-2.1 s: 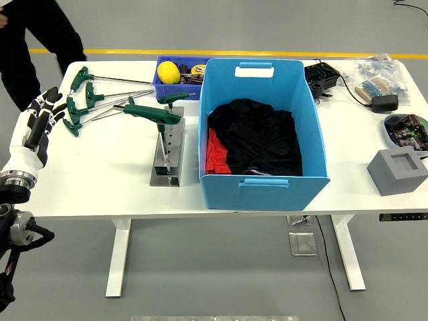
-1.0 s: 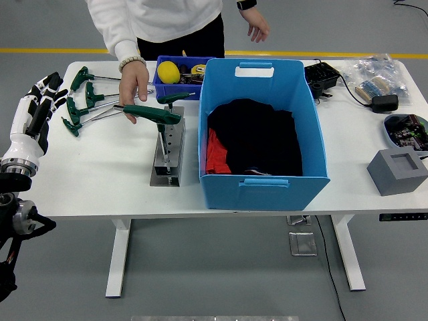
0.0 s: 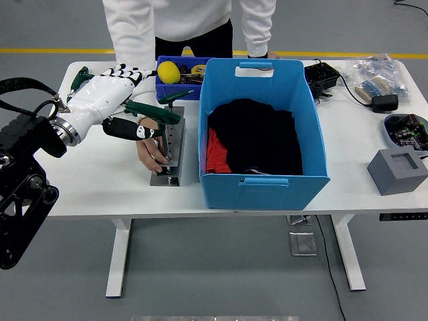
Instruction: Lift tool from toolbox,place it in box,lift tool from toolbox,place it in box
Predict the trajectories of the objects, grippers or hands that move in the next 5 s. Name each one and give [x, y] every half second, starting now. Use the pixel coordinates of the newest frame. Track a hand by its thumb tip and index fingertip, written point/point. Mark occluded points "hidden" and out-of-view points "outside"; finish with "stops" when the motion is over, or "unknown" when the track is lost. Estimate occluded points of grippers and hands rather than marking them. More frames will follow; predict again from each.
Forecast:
large green T-handle hex key: [158, 130] [158, 130] [158, 130] [158, 130] [158, 130] [158, 130] [159, 130] [158, 125] [152, 113] [140, 96] [131, 78]
white and black robot hand: [161, 133]/[156, 73] [166, 139]/[165, 85] [168, 142]/[167, 102] [173, 141]/[163, 108] [173, 142]/[157, 111] [174, 141]/[155, 113] [177, 139]/[156, 112] [177, 131]/[156, 105] [169, 113]/[149, 88] [158, 92]/[138, 69] [150, 72]/[128, 49]
human hand on the left: [167, 145]/[167, 162] [168, 145]/[167, 163] [169, 146]/[167, 164] [169, 146]/[167, 164] [169, 146]/[167, 164] [169, 146]/[167, 164] [168, 146]/[166, 164] [161, 128]/[157, 144] [146, 82]/[138, 92] [167, 15]/[178, 27] [187, 40]/[181, 49]
human hand on the right: [262, 64]/[280, 60] [262, 64]/[280, 60] [262, 64]/[280, 60] [262, 64]/[280, 60] [262, 64]/[280, 60] [262, 64]/[280, 60] [262, 64]/[280, 60] [262, 64]/[279, 60] [262, 64]/[278, 60] [160, 5]/[167, 24] [187, 4]/[191, 27]

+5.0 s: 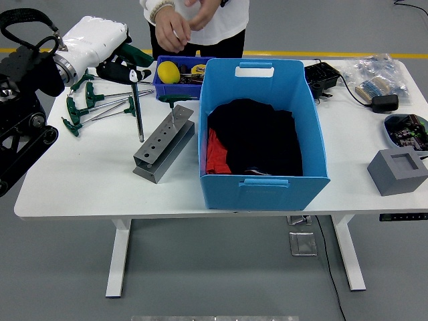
large green T-handle hex key: [131, 78] [157, 51] [219, 53] [258, 72] [242, 93] [226, 106] [210, 165] [210, 165] [210, 165] [220, 151] [265, 156]
grey metal tool holder: [165, 144] [165, 144] [169, 150] stops
white and black robot hand: [150, 72]/[128, 49] [174, 42]/[149, 15] [239, 44]/[214, 14] [277, 62]/[253, 34] [260, 88]/[243, 62] [242, 98]/[233, 74] [260, 94]/[252, 76] [282, 98]/[274, 78] [255, 88]/[247, 67] [210, 86]/[202, 62] [199, 96]/[191, 74]
human hand on the left: [187, 40]/[181, 49] [183, 124]/[170, 128] [190, 111]/[179, 127] [191, 109]/[181, 126] [191, 111]/[181, 128] [191, 110]/[181, 128] [190, 110]/[181, 128] [189, 110]/[181, 128] [188, 109]/[181, 128] [189, 109]/[181, 128] [195, 111]/[181, 128]
human hand on the right: [187, 4]/[191, 27] [262, 57]/[274, 59] [264, 62]/[280, 59] [265, 63]/[282, 59] [265, 63]/[282, 59] [265, 63]/[282, 59] [265, 63]/[282, 59] [275, 49]/[284, 48] [239, 130]/[248, 145] [233, 136]/[240, 142] [256, 132]/[267, 137]

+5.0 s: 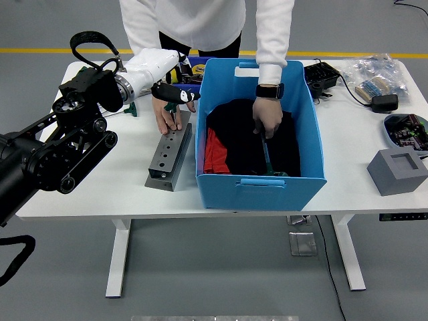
white and black robot hand: [199, 96]/[191, 74] [177, 77]/[163, 60] [147, 86]/[137, 88] [142, 93]/[146, 108] [149, 96]/[162, 114] [151, 96]/[165, 115] [150, 94]/[165, 114] [153, 91]/[167, 111] [155, 87]/[168, 109] [155, 85]/[169, 106] [155, 79]/[171, 100]
human hand on the left: [195, 111]/[181, 128] [189, 112]/[180, 129] [187, 110]/[167, 125] [178, 88]/[165, 97] [171, 92]/[162, 97] [159, 97]/[154, 100] [154, 96]/[150, 99] [148, 93]/[142, 98] [143, 89]/[138, 95] [95, 65]/[88, 70] [104, 63]/[89, 64]
human hand on the right: [256, 132]/[267, 137] [304, 25]/[309, 42] [268, 56]/[283, 55] [254, 53]/[261, 54] [177, 86]/[183, 101] [180, 119]/[188, 141] [180, 122]/[190, 149] [179, 123]/[188, 150] [178, 123]/[185, 151] [178, 123]/[186, 151] [178, 117]/[186, 141]

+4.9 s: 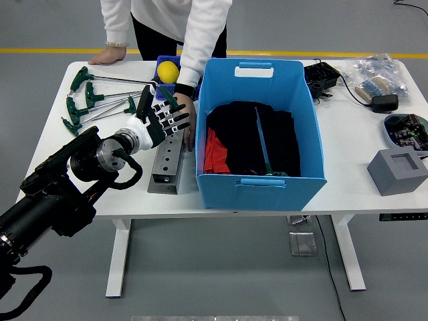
small green T-handle hex key: [169, 106] [173, 98] [193, 75] [257, 100] [262, 129] [263, 118] [269, 104] [251, 153] [247, 163] stops
white and black robot hand: [154, 82]/[171, 102] [159, 70]/[172, 94] [176, 42]/[199, 65] [252, 67]/[265, 92] [275, 124]/[257, 128] [281, 125]/[261, 114] [281, 132]/[270, 102] [259, 146]/[257, 108] [255, 115]/[249, 74] [218, 29]/[184, 3] [62, 1]/[47, 17]
human hand on the left: [104, 63]/[89, 64] [104, 66]/[88, 64] [104, 66]/[88, 64] [104, 66]/[88, 64] [107, 60]/[88, 61] [106, 23]/[89, 27] [104, 6]/[87, 6] outside outside outside outside
human hand on the right: [181, 124]/[187, 148] [170, 87]/[182, 109] [185, 43]/[189, 49] [236, 16]/[241, 18] [237, 19]/[241, 21] [251, 16]/[255, 24] [227, 31]/[231, 38] [154, 21]/[161, 28] [80, 6]/[89, 11] outside outside

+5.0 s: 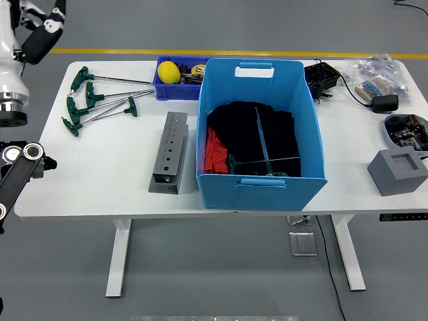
white and black robot hand: [62, 1]/[47, 17] [31, 38]/[22, 43] [29, 60]/[24, 64] [62, 77]/[68, 82] [83, 71]/[89, 78] [84, 69]/[91, 78] [85, 68]/[92, 78] [85, 68]/[92, 78] [86, 72]/[93, 79] [84, 71]/[92, 80] [72, 75]/[84, 80]

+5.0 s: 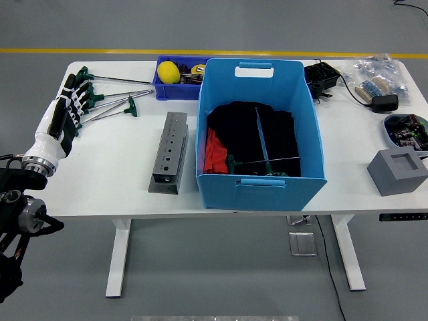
white and black robot hand: [72, 75]/[84, 80] [68, 74]/[79, 78] [53, 71]/[66, 78] [39, 72]/[32, 83] [43, 79]/[37, 85] [54, 76]/[50, 79] [45, 72]/[42, 79] [39, 70]/[38, 77] [44, 76]/[30, 71] [38, 90]/[27, 71] [55, 88]/[40, 70]

